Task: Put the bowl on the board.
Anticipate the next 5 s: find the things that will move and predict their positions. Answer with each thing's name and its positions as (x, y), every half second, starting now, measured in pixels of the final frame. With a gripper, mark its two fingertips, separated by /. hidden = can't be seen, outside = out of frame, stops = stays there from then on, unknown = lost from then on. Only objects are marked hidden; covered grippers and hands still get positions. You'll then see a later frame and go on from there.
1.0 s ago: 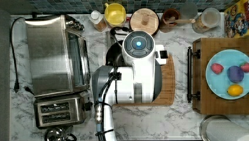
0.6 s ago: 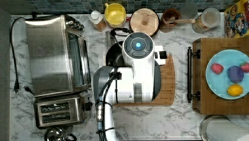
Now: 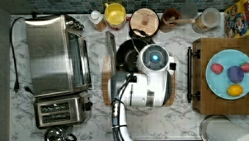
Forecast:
black bowl: (132, 55) (150, 74) (162, 85) (161, 79) (160, 76) stops
gripper: (147, 70)/(144, 67) (161, 89)/(159, 86) (169, 99)/(168, 96) (169, 93)/(168, 90) (166, 92)/(166, 89) (167, 96)/(164, 86) (167, 96)/(164, 87) (166, 96)/(163, 86) (166, 95)/(163, 85) (167, 94)/(164, 84) (167, 92)/(164, 83)

